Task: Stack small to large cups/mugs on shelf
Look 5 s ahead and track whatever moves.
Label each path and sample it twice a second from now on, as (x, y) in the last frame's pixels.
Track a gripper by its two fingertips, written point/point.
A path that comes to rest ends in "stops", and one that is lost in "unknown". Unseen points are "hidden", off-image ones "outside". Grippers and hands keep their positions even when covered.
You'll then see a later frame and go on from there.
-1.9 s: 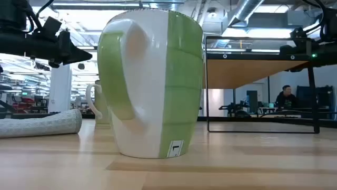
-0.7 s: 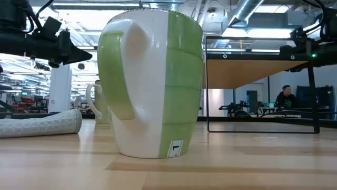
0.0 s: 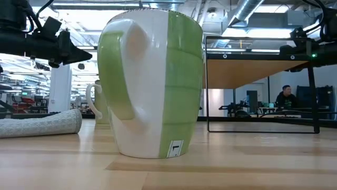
robot's left gripper: (90, 59)/(92, 58) (90, 58)/(92, 58) (90, 59)/(92, 58) (90, 59)/(92, 58) (90, 59)/(92, 58) (90, 59)/(92, 58) (90, 58)/(92, 58) (91, 51)/(93, 50) (93, 49)/(95, 45) (90, 51)/(91, 43) (100, 63)/(103, 58)

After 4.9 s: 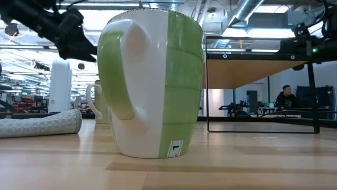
robot's left gripper: (97, 61)/(100, 55) (92, 70)/(99, 65) (87, 83)/(96, 78) (85, 92)/(96, 89) (93, 89)/(101, 86) (95, 88)/(103, 86) (95, 88)/(103, 86) (93, 89)/(101, 87) (93, 92)/(102, 91) stops
robot's right gripper: (262, 59)/(263, 60) (263, 67)/(264, 67) stops

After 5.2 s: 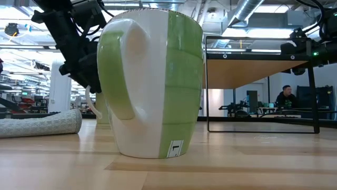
small green and white mug: (111, 104) (113, 104) (120, 97) hidden hidden (188, 52) (190, 51) (194, 49) (199, 47) (201, 60) (199, 65)
robot's left gripper: (95, 92)/(100, 92) (97, 92)/(98, 92) (104, 87)/(105, 87) (125, 59)/(125, 59) (144, 46)/(145, 46) (172, 45)/(173, 44) (184, 39)/(184, 38) (183, 39)/(183, 38) (192, 42)/(193, 41) (196, 54)/(196, 54) (194, 57)/(194, 56)
robot's right gripper: (263, 67)/(264, 67) (263, 67)/(264, 67) (263, 67)/(264, 67) (263, 67)/(264, 67) (263, 67)/(264, 67) (263, 67)/(264, 67) (263, 69)/(264, 70) (262, 75)/(263, 75) stops

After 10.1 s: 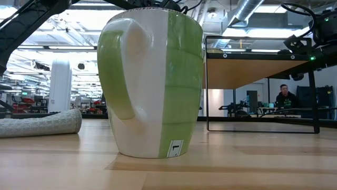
robot's left gripper: (195, 53)/(197, 53) (197, 51)/(199, 51) (199, 49)/(201, 49) (195, 53)/(198, 53) (199, 50)/(201, 49) (195, 26)/(197, 25) outside (152, 2)/outside (151, 9)/(151, 3) outside outside

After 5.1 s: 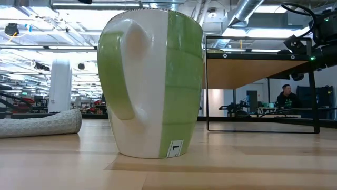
large green and white mug: (151, 83) (151, 83) (151, 83) (149, 83) (143, 83) stops
robot's left gripper: outside outside outside (136, 5)/outside (151, 49)/(163, 37) (151, 37)/(161, 22) (116, 5)/outside outside outside outside (78, 28)/outside

